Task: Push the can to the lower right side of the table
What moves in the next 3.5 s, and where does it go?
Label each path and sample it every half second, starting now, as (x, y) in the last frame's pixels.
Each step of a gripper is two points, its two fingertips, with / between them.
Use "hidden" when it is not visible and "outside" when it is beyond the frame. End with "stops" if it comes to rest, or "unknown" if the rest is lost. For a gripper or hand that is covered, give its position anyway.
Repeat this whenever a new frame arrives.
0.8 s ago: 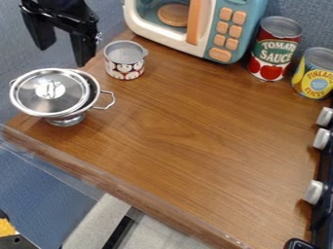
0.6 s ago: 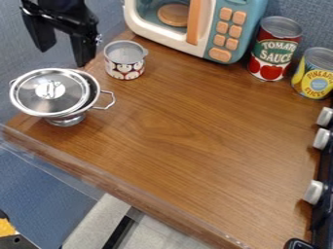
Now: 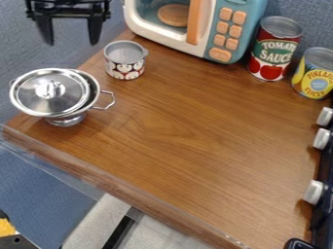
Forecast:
small mushroom can: (125, 60) (125, 60) (125, 60) (129, 64) (148, 83) (167, 120) (180, 147) (189, 165)
black robot gripper: (51, 45)/(94, 44) (74, 38)/(106, 28) (87, 48)/(113, 36) (101, 64)/(124, 50) (121, 85)/(149, 71) (140, 115)/(175, 103) (151, 134)/(190, 126) (158, 146)/(200, 141)

